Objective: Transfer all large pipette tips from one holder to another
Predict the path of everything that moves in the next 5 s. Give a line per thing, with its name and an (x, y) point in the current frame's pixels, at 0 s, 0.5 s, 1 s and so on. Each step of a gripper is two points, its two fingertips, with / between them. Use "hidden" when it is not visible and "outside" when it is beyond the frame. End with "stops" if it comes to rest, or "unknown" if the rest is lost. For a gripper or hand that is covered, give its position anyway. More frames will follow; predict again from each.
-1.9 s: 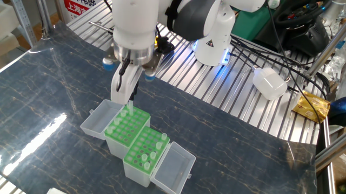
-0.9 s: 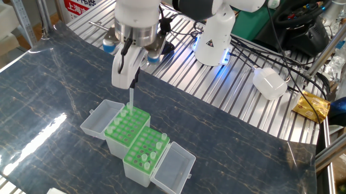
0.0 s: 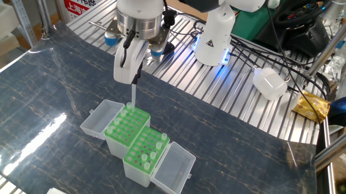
large translucent pipette tip: (134, 97) (136, 96) (138, 96) (139, 100) (142, 105) (144, 109) (144, 112) (145, 113) (145, 114) (146, 116) (148, 120)
gripper: (136, 80)/(135, 82) (137, 78)/(137, 80) (140, 80)/(139, 81) (141, 82)/(140, 84) (145, 90)/(144, 91) (147, 93)/(146, 95) (146, 96)/(145, 98) (147, 96)/(146, 98) (147, 96)/(146, 98) (149, 99)/(148, 101) (149, 102)/(148, 104)

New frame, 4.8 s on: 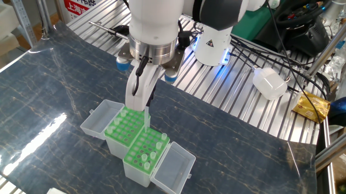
large translucent pipette tip: (146, 119) (149, 123) (151, 124) (152, 124) (153, 125) (152, 127) (152, 129) (151, 132) (151, 135) (151, 138) (151, 142)
gripper: (149, 101)/(148, 103) (152, 107)/(151, 109) (153, 108)/(152, 110) (156, 109)/(155, 110) (156, 109)/(155, 110) (156, 109)/(155, 111) (155, 110)/(154, 112) (155, 111)/(154, 112) stops

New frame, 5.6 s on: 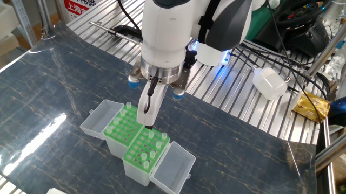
gripper: (156, 111)/(154, 117) (158, 101)/(151, 125) (149, 97)/(149, 121) (141, 95)/(145, 118) (140, 95)/(145, 118) (136, 95)/(144, 116) (136, 94)/(144, 116) (137, 94)/(144, 116) (138, 94)/(142, 117) (136, 90)/(143, 112) (131, 89)/(139, 111)

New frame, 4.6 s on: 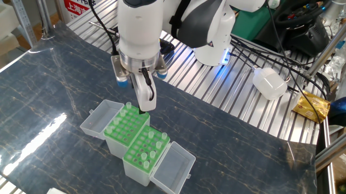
gripper: (136, 90)/(143, 112) (131, 89)/(139, 111) (129, 90)/(137, 111) (126, 92)/(135, 112) (127, 94)/(136, 114) stops

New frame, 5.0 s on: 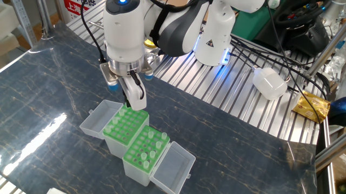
large translucent pipette tip: (129, 117) (130, 114) (130, 110) (129, 107) (129, 102) (128, 96) (126, 94) (128, 91) (132, 93) (140, 99) (142, 103)
gripper: (125, 95)/(135, 114) (130, 101)/(130, 103) (129, 99)/(129, 100) (129, 93)/(130, 94) (128, 88)/(129, 90) (128, 81)/(128, 83) (127, 77)/(128, 78) (128, 73)/(128, 75) (133, 74)/(133, 75) (141, 79)/(141, 80) (145, 89)/(144, 90)

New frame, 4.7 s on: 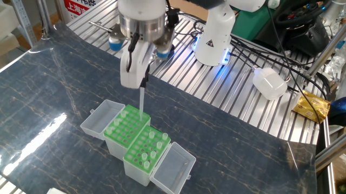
large translucent pipette tip: (142, 101) (142, 105) (143, 108) (142, 107) (142, 106) (143, 107) (145, 109) (146, 112) (147, 115) stops
gripper: (144, 83)/(144, 85) (145, 90)/(144, 91) (146, 91)/(145, 93) (144, 90)/(143, 91) (144, 89)/(143, 91) (145, 89)/(144, 90) (147, 91)/(146, 93) (149, 96)/(148, 98) (150, 98)/(149, 99) (151, 99)/(150, 100) (152, 100)/(151, 102)

